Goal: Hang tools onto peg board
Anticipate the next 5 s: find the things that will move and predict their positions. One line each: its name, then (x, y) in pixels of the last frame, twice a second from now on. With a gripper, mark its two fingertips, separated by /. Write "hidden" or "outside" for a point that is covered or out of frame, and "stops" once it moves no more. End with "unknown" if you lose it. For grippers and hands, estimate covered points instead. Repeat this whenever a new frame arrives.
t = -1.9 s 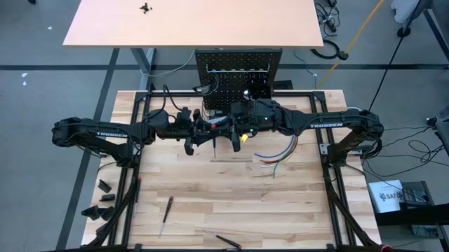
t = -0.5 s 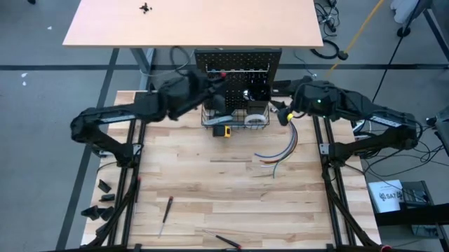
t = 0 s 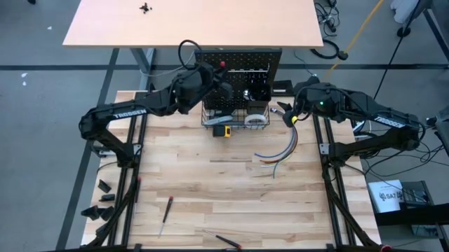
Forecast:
robot's left gripper: (225, 68)/(226, 69) (223, 63)/(224, 64) (225, 65)/(227, 65) (222, 62)/(224, 63) (224, 65)/(227, 65) (221, 63)/(227, 65) (217, 60)/(226, 64) (205, 82)/(213, 89) (177, 152)/(182, 159) (170, 191)/(176, 196) (168, 202)/(175, 207)
robot's right gripper: (277, 102)/(286, 92) (278, 102)/(285, 91) (278, 102)/(285, 92) (277, 103)/(285, 92) (277, 103)/(285, 92) (277, 103)/(285, 92) (277, 103)/(285, 92) (272, 102)/(279, 91) (243, 129)/(245, 117) (237, 145)/(238, 133) (238, 148)/(238, 136)

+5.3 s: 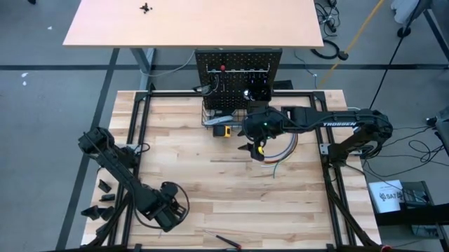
red-capped black screwdriver: (166, 216) (166, 216) hidden hidden (219, 113) (232, 86) (232, 79) (230, 76) (231, 73) stops
robot's left gripper: (167, 203)/(174, 207) (168, 202)/(174, 206) (173, 196)/(174, 197) (195, 156)/(196, 156) (218, 99)/(219, 100) (237, 73)/(239, 74) (231, 68)/(233, 69) (232, 67)/(234, 68) (232, 63)/(234, 63) stops
robot's right gripper: (238, 148)/(238, 136) (238, 148)/(238, 136) (239, 142)/(240, 131) (262, 117)/(266, 106) (284, 105)/(291, 94) (285, 104)/(292, 92) (286, 101)/(292, 89) (286, 94)/(293, 83) (283, 94)/(290, 82) stops

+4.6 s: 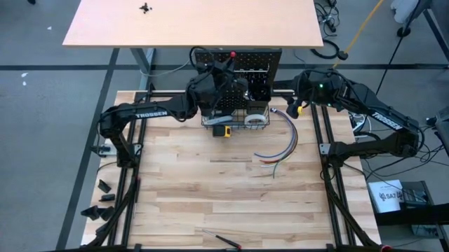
red-capped black screwdriver: (232, 69) (234, 72) (232, 78) stops
robot's left gripper: (232, 58)/(234, 59) (233, 60)/(236, 61) (230, 59)/(238, 62) (228, 55)/(237, 59) (224, 82)/(232, 89) (203, 148)/(207, 156) (206, 187)/(205, 196) (196, 214)/(191, 223) (211, 230)/(206, 238) (222, 235)/(218, 243) (221, 230)/(218, 237)
robot's right gripper: (280, 95)/(286, 83) (280, 95)/(287, 83) (280, 95)/(287, 83) (281, 95)/(287, 83) (280, 102)/(285, 89) (273, 116)/(274, 103) (261, 150)/(260, 137) (241, 208)/(242, 195) (244, 226)/(248, 214) (250, 225)/(254, 213) (254, 222)/(258, 210)

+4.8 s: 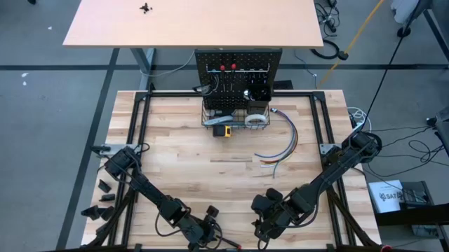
red-capped black screwdriver: (222, 239) (223, 235) (223, 223) (219, 197) (212, 188) hidden hidden (178, 186) hidden hidden (168, 224)
robot's left gripper: (221, 232)/(217, 240) (219, 233)/(218, 235) (220, 220)/(220, 220) (223, 206)/(223, 206) (212, 183)/(212, 183) (198, 171)/(203, 174) (196, 177)/(204, 177) (179, 183)/(188, 182) (161, 204)/(170, 208) (165, 230)/(165, 230) (161, 226)/(161, 226)
robot's right gripper: (252, 224)/(256, 211) (254, 222)/(258, 210) (256, 222)/(261, 211) (256, 190)/(263, 181) (270, 159)/(277, 149) (272, 137)/(280, 125) (265, 133)/(268, 119) (252, 134)/(254, 122) (242, 150)/(241, 138) (238, 149)/(238, 138) (236, 148)/(237, 137)

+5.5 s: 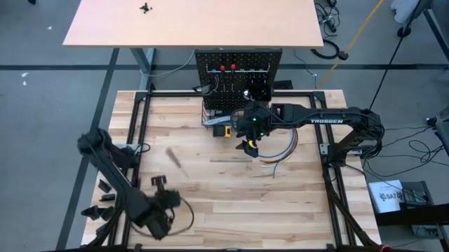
red-capped black screwdriver: (177, 162) (194, 145) (201, 138) (201, 138) (201, 138) (201, 138) (201, 138) (200, 136) (195, 134) (189, 134) (184, 136)
robot's left gripper: (172, 196)/(172, 196) (169, 157)/(169, 157) (173, 158)/(173, 158) (172, 150)/(172, 150) (173, 150)/(173, 150) (175, 154)/(175, 154) (175, 156)/(175, 156) (175, 157)/(175, 157) (175, 157)/(175, 157) (178, 158)/(178, 158) (179, 160)/(179, 160)
robot's right gripper: (236, 148)/(237, 137) (236, 146)/(238, 136) (248, 160)/(250, 151) (242, 151)/(245, 147) (242, 142)/(242, 142) (240, 135)/(240, 135) (243, 132)/(243, 132) (240, 133)/(240, 133) (226, 150)/(226, 150) (231, 149)/(231, 149) (215, 153)/(215, 153)

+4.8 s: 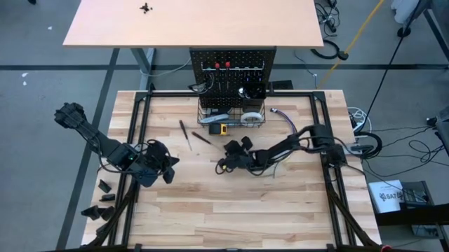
red-capped black screwdriver: (185, 135) (181, 137) (178, 139) hidden hidden hidden (166, 160) (166, 167) (169, 175) (175, 182) (182, 186)
red-capped black screwdriver: (207, 141) (195, 148) (190, 151) hidden (189, 152) (189, 152) (189, 152) hidden (195, 161) (207, 157) (215, 155)
robot's left gripper: (179, 160)/(179, 160) (180, 160)/(180, 160) (180, 157)/(184, 159) (193, 154)/(195, 160) (190, 148)/(187, 153) (187, 144)/(183, 149) (187, 146)/(183, 151) (183, 153)/(182, 154) (191, 158)/(191, 159) (209, 161)/(209, 161) (216, 159)/(216, 159)
robot's right gripper: (224, 146)/(224, 146) (212, 161)/(212, 161) (230, 137)/(230, 137) (247, 126)/(247, 126) (254, 131)/(254, 131) (258, 132)/(258, 132) (259, 132)/(259, 132) (259, 132)/(259, 132) (257, 132)/(257, 132) (237, 149)/(237, 149) (226, 149)/(224, 145)

